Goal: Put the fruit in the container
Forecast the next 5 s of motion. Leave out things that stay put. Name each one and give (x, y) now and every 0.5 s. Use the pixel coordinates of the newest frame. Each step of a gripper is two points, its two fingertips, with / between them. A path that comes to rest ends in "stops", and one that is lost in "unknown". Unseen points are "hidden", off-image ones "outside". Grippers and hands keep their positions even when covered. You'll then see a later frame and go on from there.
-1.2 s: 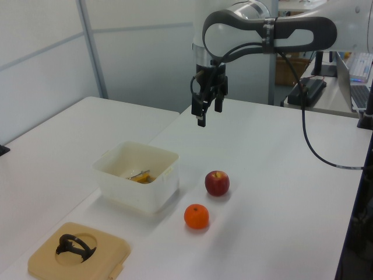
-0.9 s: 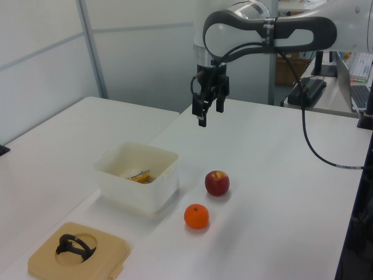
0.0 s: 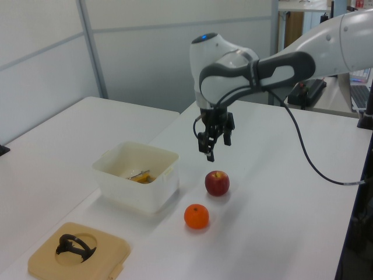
red apple: (217, 183) (217, 183) (218, 182) (202, 161) (180, 132) (150, 151) (156, 173) (160, 174) stops
orange: (196, 216) (196, 216) (196, 216) (196, 216) (196, 216) (196, 216) (196, 216) (196, 216) (197, 216) (194, 210) (184, 189)
gripper: (227, 145)/(211, 160) (229, 161)/(214, 177) (228, 174)/(215, 192) (224, 163)/(211, 179) (191, 128)/(172, 140) (157, 143)/(137, 153) (176, 143)/(155, 154) (203, 168)/(191, 186) (203, 199)/(195, 221) (206, 204)/(200, 224) (194, 185)/(186, 203)

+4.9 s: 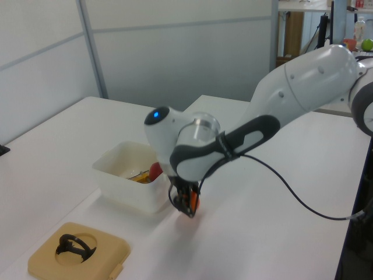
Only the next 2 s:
orange: (188, 201) (173, 143) (139, 152) (127, 181) (128, 181)
gripper: (197, 196)/(190, 214) (184, 141)/(172, 154) (152, 147)/(135, 157) (171, 140)/(149, 152) (210, 132)/(191, 148)

